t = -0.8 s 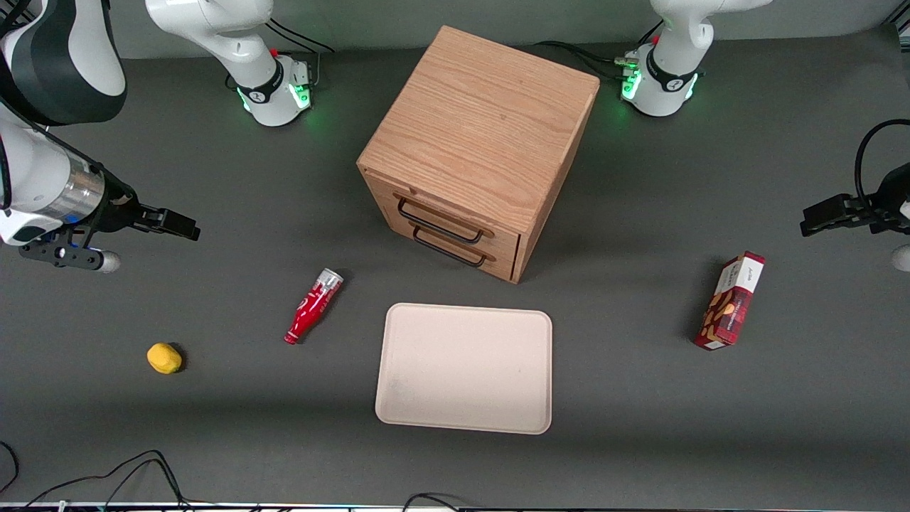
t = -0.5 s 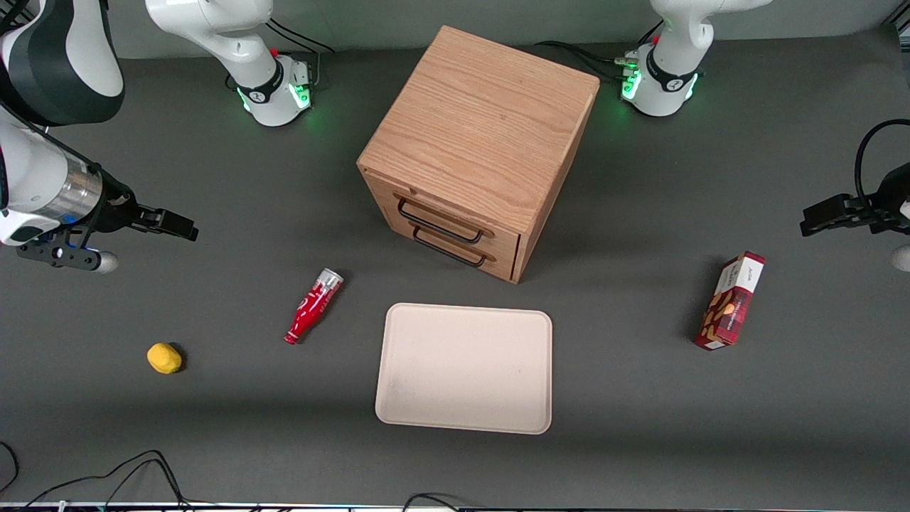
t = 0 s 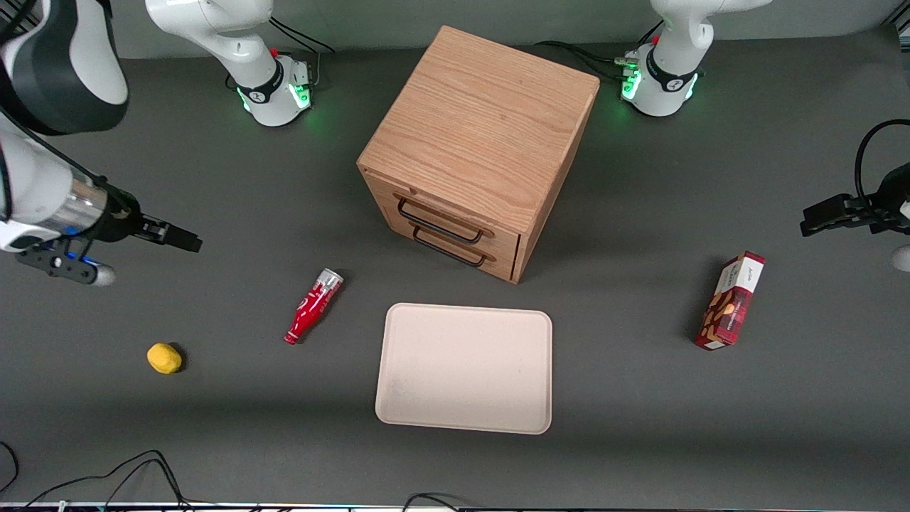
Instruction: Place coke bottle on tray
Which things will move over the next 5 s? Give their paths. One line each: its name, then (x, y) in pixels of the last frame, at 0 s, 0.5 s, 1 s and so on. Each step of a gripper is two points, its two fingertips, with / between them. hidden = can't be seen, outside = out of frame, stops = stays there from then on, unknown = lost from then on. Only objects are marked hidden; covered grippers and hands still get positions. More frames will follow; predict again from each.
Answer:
red coke bottle: (314, 304) (314, 304) (314, 304) (314, 304) (314, 305) (313, 305) (300, 302) (235, 285) (205, 286) (265, 325) (359, 363)
gripper: (156, 233)/(199, 246) (221, 257)/(257, 277) (281, 280)/(309, 303) (296, 286)/(323, 309) (301, 287)/(329, 308) (313, 291)/(328, 303) (308, 295)/(324, 307) (242, 274)/(262, 288) (186, 253)/(212, 266) (272, 309)/(299, 316) (349, 349)/(373, 352)

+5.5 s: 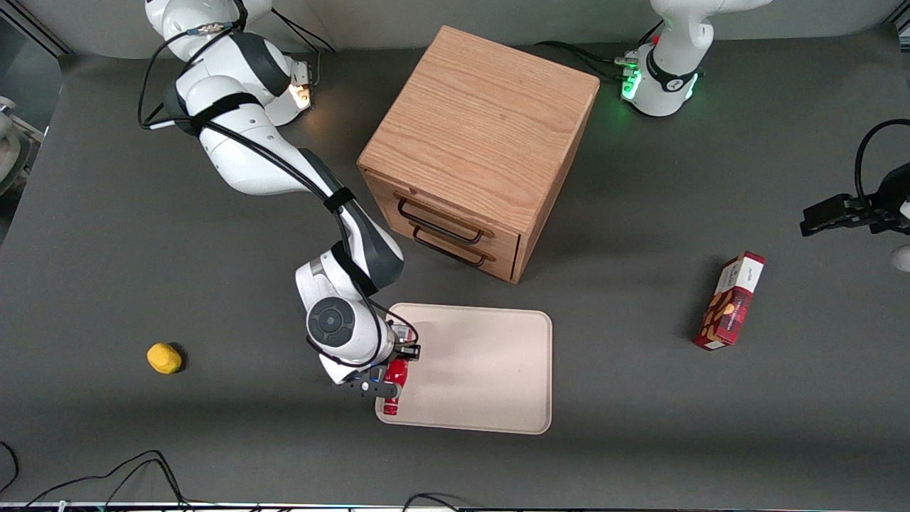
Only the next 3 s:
gripper: (388, 353)/(409, 356) (389, 353)/(410, 355) (380, 353)/(417, 358) (378, 354)/(416, 359) (352, 345)/(393, 352) (251, 302)/(299, 311) (152, 241)/(204, 247)

